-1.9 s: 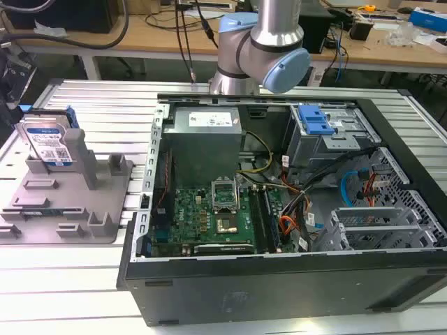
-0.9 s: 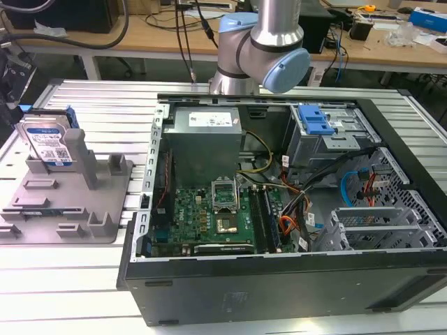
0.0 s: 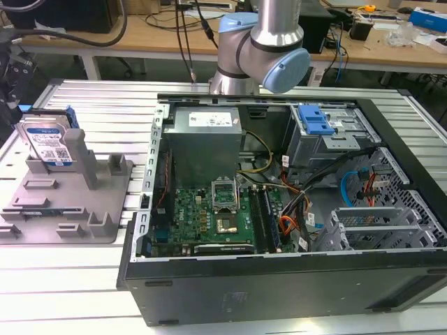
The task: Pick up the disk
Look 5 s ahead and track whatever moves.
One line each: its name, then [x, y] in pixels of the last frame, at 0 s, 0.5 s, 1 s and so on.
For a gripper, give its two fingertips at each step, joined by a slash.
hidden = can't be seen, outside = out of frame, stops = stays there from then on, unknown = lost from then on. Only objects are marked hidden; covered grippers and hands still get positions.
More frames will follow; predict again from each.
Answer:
black two-finger gripper: [19, 124]/[28, 112] [22, 122]/[26, 111] [25, 120]/[25, 110] [28, 118]/[23, 109] [31, 116]/[21, 108] [31, 116]/[21, 108] [31, 116]/[22, 108] [29, 115]/[23, 107] [27, 116]/[23, 107] stops

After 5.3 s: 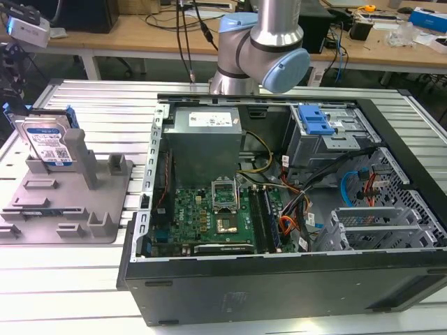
black two-finger gripper: [24, 117]/[25, 107] [15, 121]/[25, 107] [13, 118]/[26, 105] [15, 112]/[26, 101] [13, 110]/[25, 99] [11, 109]/[23, 98] [9, 110]/[22, 99] [12, 114]/[24, 102] [14, 117]/[26, 104] [15, 120]/[27, 107] [17, 124]/[28, 110]

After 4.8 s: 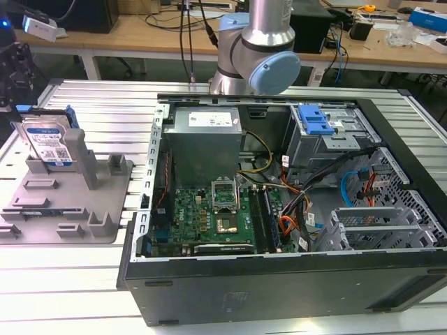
black two-finger gripper: [15, 122]/[27, 109] [18, 125]/[29, 112] [20, 128]/[30, 114] [22, 129]/[32, 115] [23, 130]/[32, 116] [23, 131]/[33, 117] [23, 131]/[33, 118] [24, 132]/[33, 119] [24, 133]/[33, 119] stops

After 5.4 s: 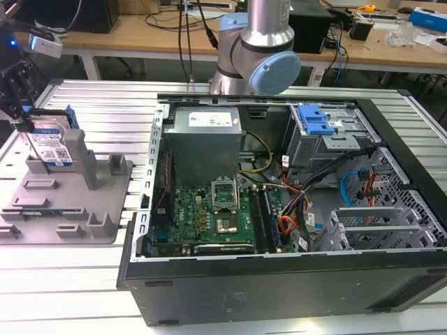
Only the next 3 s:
hard disk in blue caddy: [50, 138] [48, 135] [45, 127] [40, 116] [34, 102] [27, 87] [19, 69]
black two-finger gripper: [27, 132]/[31, 124] [24, 127]/[28, 119] [20, 119]/[24, 111] [12, 106]/[17, 98] [4, 90]/[8, 82] [0, 76]/[3, 68] outside

